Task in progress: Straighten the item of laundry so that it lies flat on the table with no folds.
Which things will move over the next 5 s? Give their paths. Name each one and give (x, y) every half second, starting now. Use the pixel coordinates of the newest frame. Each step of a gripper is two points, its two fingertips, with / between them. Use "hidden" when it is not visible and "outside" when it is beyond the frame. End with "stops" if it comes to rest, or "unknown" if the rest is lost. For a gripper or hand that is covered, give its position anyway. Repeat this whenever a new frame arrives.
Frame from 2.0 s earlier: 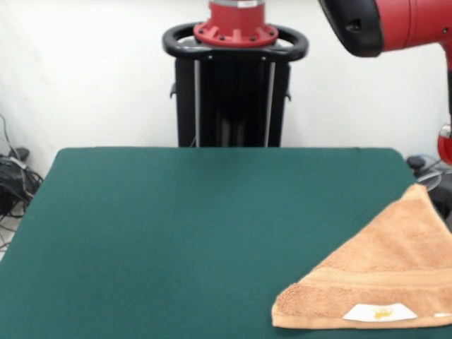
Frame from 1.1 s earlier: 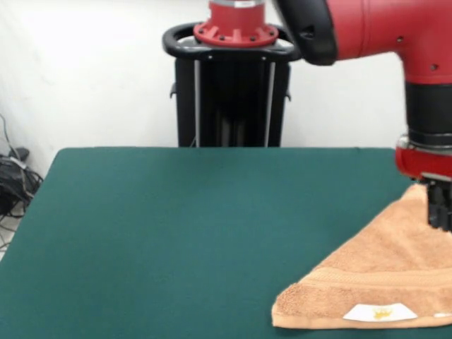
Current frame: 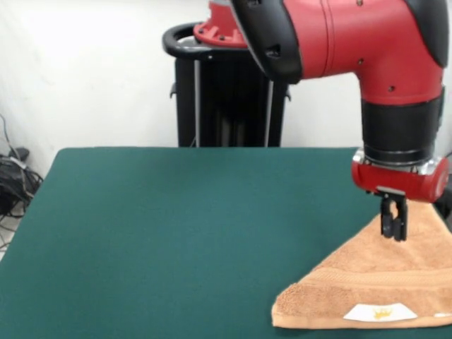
gripper: (396, 239)/(396, 239) (382, 245)/(382, 245) (383, 246)/(373, 243) (394, 250)/(364, 242) (397, 257)/(366, 249) (400, 258)/(369, 251) (372, 258)/(341, 254) (364, 259)/(335, 255) (363, 261)/(335, 258) (350, 267)/(323, 265) (350, 268)/(324, 265)

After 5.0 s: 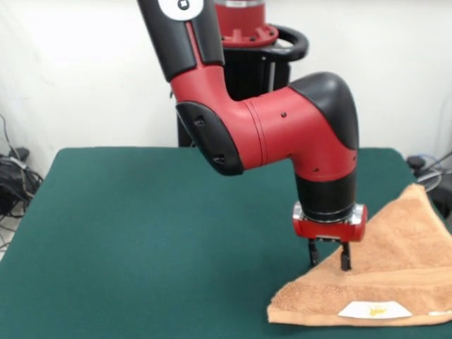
orange towel: (386, 273) (384, 272) (380, 271) (371, 269) (350, 261) (326, 254) (299, 256) (282, 260) (281, 266) stops
gripper: (350, 268)/(324, 265) (338, 268)/(338, 268) (334, 268)/(334, 267) (327, 262)/(326, 262) (312, 249)/(311, 249) (290, 235)/(289, 235) (266, 238)/(265, 238) (250, 240)/(249, 240) (253, 241)/(240, 243) (261, 240)/(234, 244) (287, 238)/(260, 243)

